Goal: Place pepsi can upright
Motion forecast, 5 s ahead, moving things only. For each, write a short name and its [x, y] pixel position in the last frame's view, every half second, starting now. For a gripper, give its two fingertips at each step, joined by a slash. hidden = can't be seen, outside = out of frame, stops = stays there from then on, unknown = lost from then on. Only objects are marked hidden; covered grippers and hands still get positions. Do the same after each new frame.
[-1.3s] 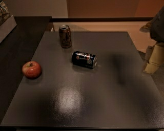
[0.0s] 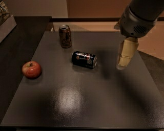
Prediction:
blue pepsi can: [84, 60] [84, 60] [84, 60] [84, 60] [84, 60] [84, 60] [84, 60] [83, 61] [84, 60] [85, 53] [85, 49]
robot gripper: [120, 68]/[115, 28] [105, 68]/[102, 29] [91, 70]/[91, 33] [81, 71]/[83, 36] [75, 72]/[80, 40] [73, 74]/[79, 44] [73, 72]/[78, 48] [75, 69]/[79, 53] [76, 65]/[79, 53] [77, 58]/[81, 47] [77, 52]/[83, 42]

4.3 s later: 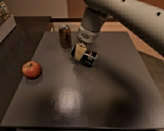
blue pepsi can: [84, 55] [85, 50] [85, 47] [86, 46] [88, 46] [90, 49] [92, 52] [93, 54] [94, 56] [94, 57] [93, 59]
robot gripper: [77, 60]/[81, 49] [77, 54]/[82, 43] [78, 50]/[83, 40] [79, 48]/[84, 38] [82, 47]/[86, 39] [85, 50]/[88, 41] [88, 53]/[90, 44] [88, 55]/[91, 46] [89, 57]/[91, 48] [89, 59]/[91, 50] [89, 61]/[91, 52]

